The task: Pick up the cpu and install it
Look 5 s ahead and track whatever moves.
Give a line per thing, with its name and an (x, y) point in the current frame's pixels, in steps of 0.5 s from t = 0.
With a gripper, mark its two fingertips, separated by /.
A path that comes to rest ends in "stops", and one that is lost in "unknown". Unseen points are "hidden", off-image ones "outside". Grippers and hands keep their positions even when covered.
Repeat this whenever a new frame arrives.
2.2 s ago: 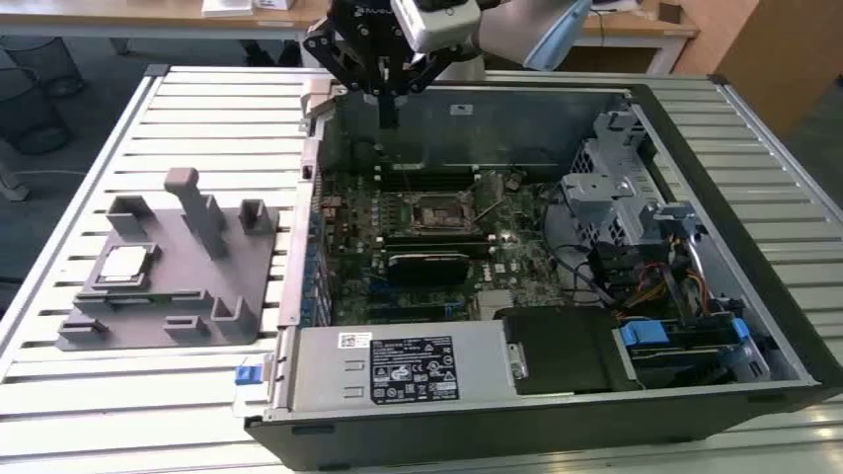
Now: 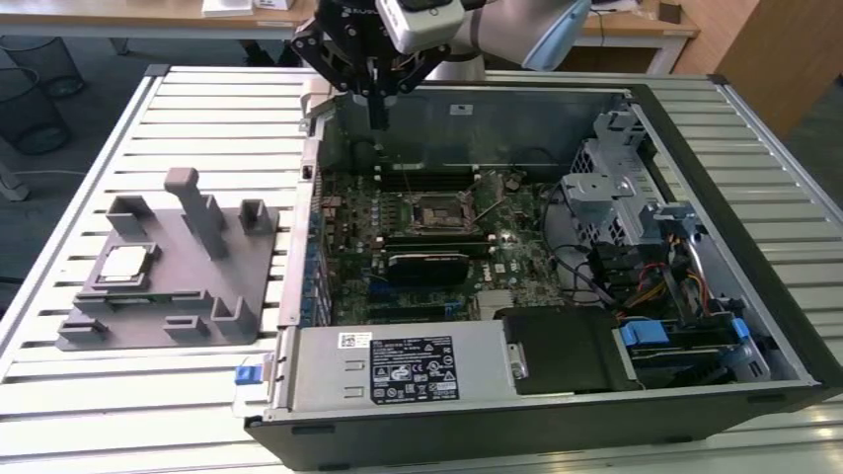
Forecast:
gripper: (379, 135)/(378, 135) (374, 136)/(374, 136) (371, 136)/(370, 136) (368, 136)/(368, 136) (366, 137)/(366, 137) (365, 137)/(364, 137) (363, 137)/(362, 137) stops

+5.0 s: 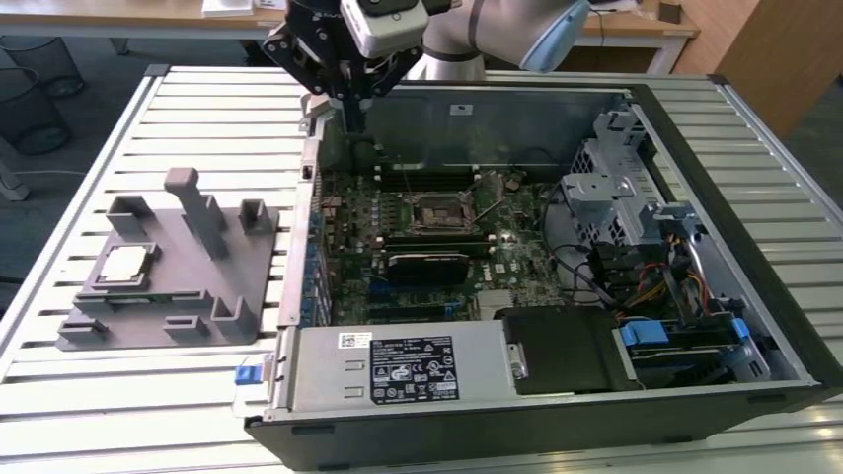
gripper: (357, 138)/(356, 138) (356, 138)/(355, 138) (354, 139)/(354, 139) (353, 139)/(353, 139) (352, 139)/(352, 139) (351, 139)/(351, 139) (350, 140)/(349, 140) (348, 140)/(347, 140) (345, 140)/(344, 140) (339, 141)/(338, 141) (329, 141)/(329, 141)

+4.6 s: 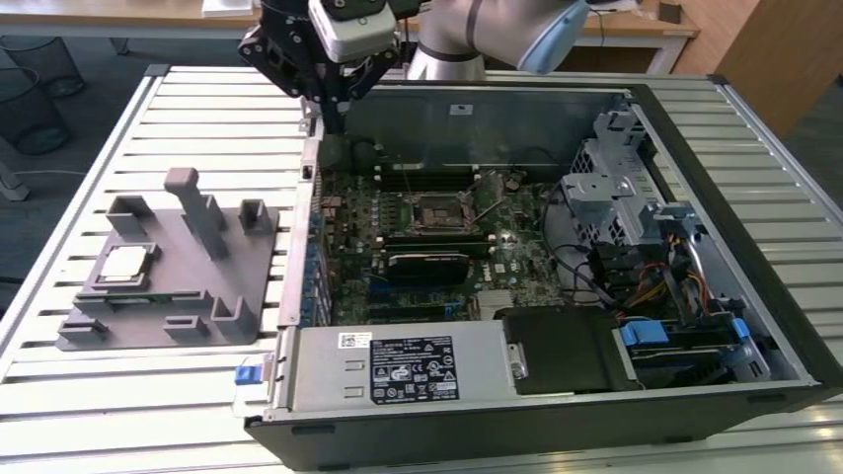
gripper: (337, 141)/(336, 141) (327, 141)/(326, 141) (317, 142)/(316, 142) (310, 142)/(309, 142) (304, 142)/(303, 142) (298, 143)/(298, 143) (293, 143)/(293, 143) (289, 143)/(288, 143) (284, 144)/(284, 144) (280, 144)/(279, 144) (275, 144)/(275, 144)

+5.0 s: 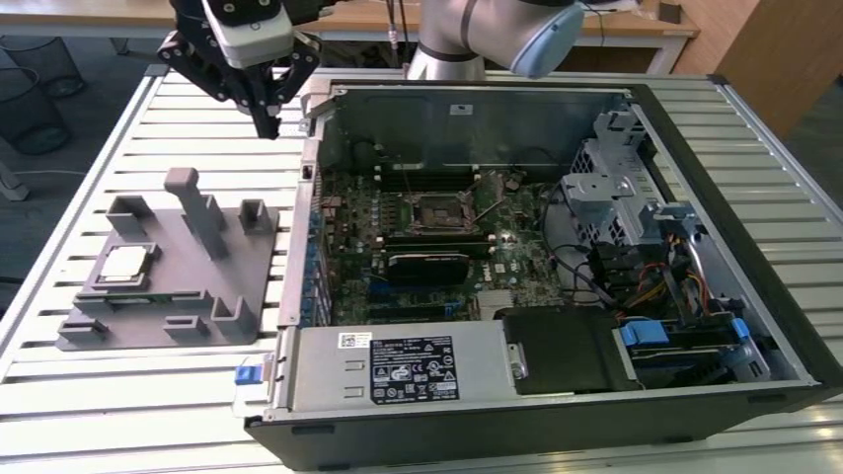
gripper: (275, 144)/(275, 144) (271, 145)/(271, 145) (268, 145)/(267, 145) (264, 145)/(263, 145) (258, 146)/(258, 146) (251, 146)/(251, 146) (244, 147)/(244, 147) (238, 147)/(237, 147) (231, 148)/(231, 148) (225, 148)/(224, 148) (219, 148)/(218, 148)

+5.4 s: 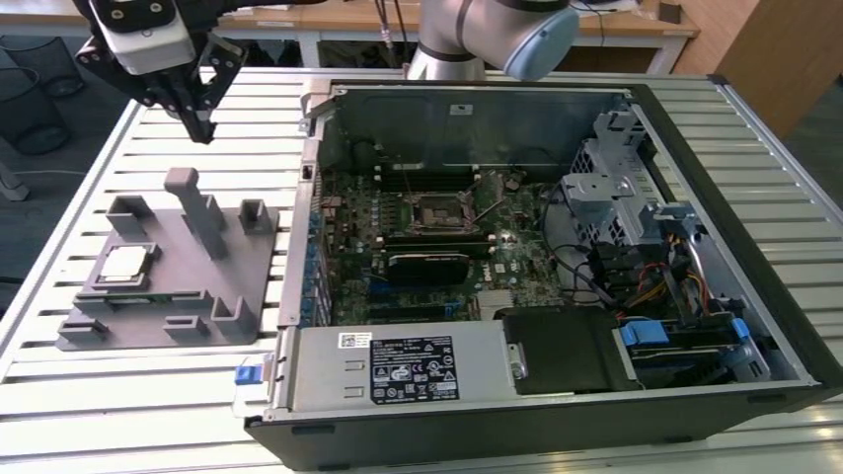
gripper: (213, 149)/(213, 149) (204, 150)/(203, 150) (196, 150)/(196, 150) (188, 151)/(188, 151) (181, 151)/(181, 151) (174, 152)/(173, 152) (166, 153)/(165, 153) (155, 155)/(154, 155) (138, 156)/(138, 156) (122, 157)/(122, 157) (109, 158)/(108, 158)

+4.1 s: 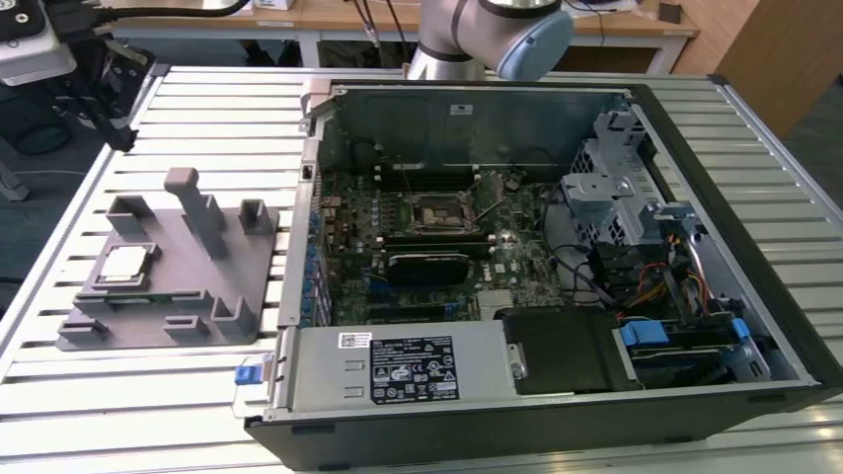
gripper: (135, 156)/(135, 156) (119, 157)/(118, 157) (106, 158)/(106, 158) (95, 159)/(94, 159) (82, 160)/(82, 160) (72, 161)/(71, 161) (66, 164)/(65, 164) (63, 166)/(62, 166) stops

